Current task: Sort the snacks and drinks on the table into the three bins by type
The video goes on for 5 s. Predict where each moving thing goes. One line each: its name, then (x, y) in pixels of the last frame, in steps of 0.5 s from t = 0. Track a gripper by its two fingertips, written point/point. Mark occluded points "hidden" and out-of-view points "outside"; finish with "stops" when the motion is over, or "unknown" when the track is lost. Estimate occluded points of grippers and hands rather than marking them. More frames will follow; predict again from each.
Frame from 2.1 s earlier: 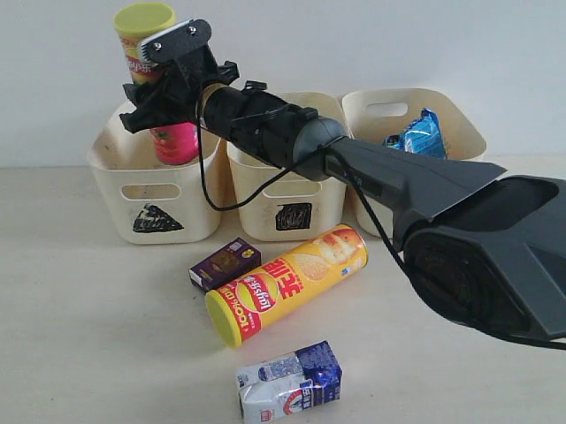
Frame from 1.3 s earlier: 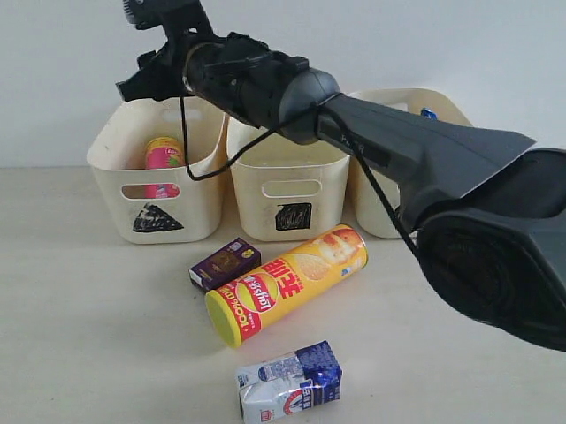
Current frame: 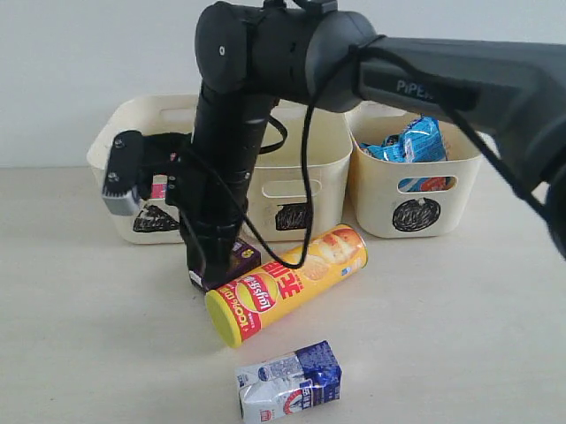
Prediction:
yellow chips can: (286, 284) (286, 284) (286, 284) (286, 284) (286, 284) (287, 270) (271, 251) (194, 200) (116, 114) (114, 75) (129, 77)
robot's right gripper: (191, 261)/(191, 261) (284, 268)/(283, 268) (300, 296)/(269, 245) (299, 306)/(268, 257) (298, 311)/(267, 263) (308, 302)/(281, 265) (287, 286)/(265, 244) (187, 253)/(197, 201) (74, 122)/(120, 83) (74, 71)/(122, 38) (82, 85)/(128, 58)

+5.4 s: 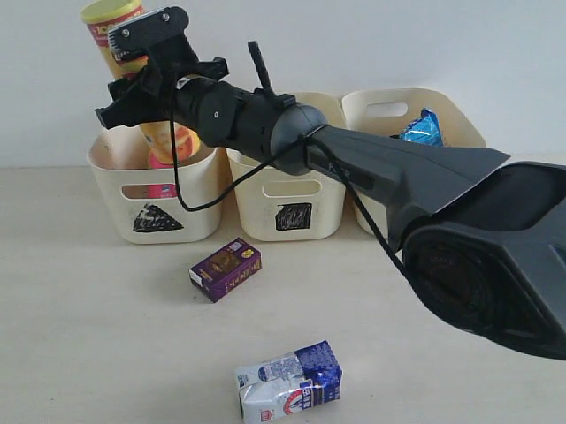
yellow chips can: (141, 79) (149, 125) (160, 135) (194, 140) (189, 144) (189, 144) (189, 144) hidden (189, 144) stops
robot's right gripper: (115, 87)/(160, 68) (115, 92)/(162, 72) (104, 57)/(155, 38) (89, 39)/(143, 19) (80, 91)/(85, 88) (96, 175)/(96, 175) (92, 221)/(92, 221) (199, 313)/(199, 313) (280, 343)/(276, 327) (294, 401)/(273, 322) (287, 407)/(268, 329)

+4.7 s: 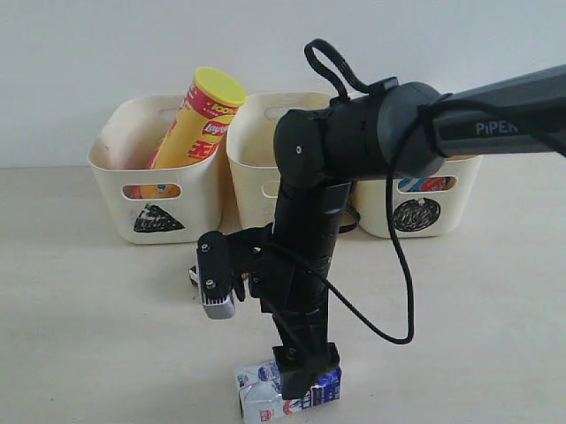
blue and white milk carton: (289, 382) (289, 382) (289, 382) (287, 370) (279, 309) (276, 200) (292, 90) (297, 98) (302, 155) (281, 175) (272, 183)
robot's right gripper: (288, 393)/(267, 314) (288, 416)/(270, 339) (283, 412)/(271, 335) (287, 410)/(282, 361) (278, 350)/(281, 315) (255, 228)/(278, 204) (269, 103)/(298, 89) (278, 107)/(306, 97) (271, 109)/(311, 95) (269, 108)/(313, 91) (297, 120)/(300, 118)

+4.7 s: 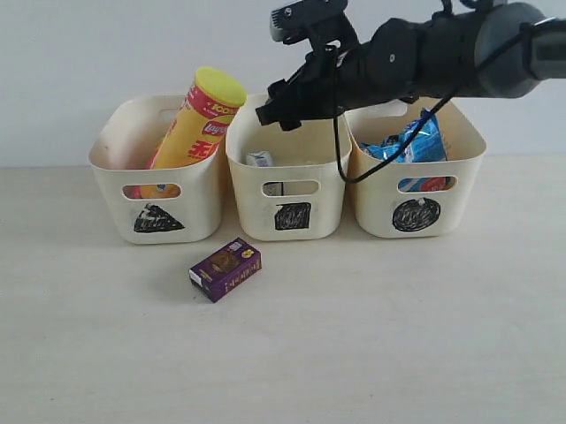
small purple box: (225, 269) (225, 269) (225, 269) (225, 269) (225, 269) (225, 269) (225, 269) (225, 270) (227, 266) (234, 239) (229, 179)
robot's right gripper: (272, 110)/(313, 92) (294, 147)/(294, 147) (220, 219)/(220, 219) (178, 245)/(183, 238) (168, 287)/(225, 232) (194, 284)/(250, 238) (202, 292)/(253, 246) (199, 291)/(250, 246) (209, 295)/(249, 258) (216, 280)/(257, 236) (217, 207)/(257, 158)

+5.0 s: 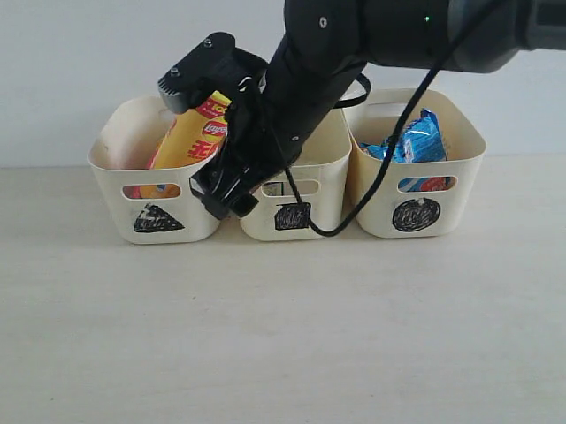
small purple box: (229, 179) (262, 131) (275, 118) (281, 164) (285, 192) stops
robot's right gripper: (217, 207)/(257, 158) (257, 142)/(299, 102) (262, 141)/(301, 106) (256, 142)/(300, 104) (262, 141)/(301, 109) (306, 156)/(307, 155) (474, 127)/(476, 126) outside outside outside outside

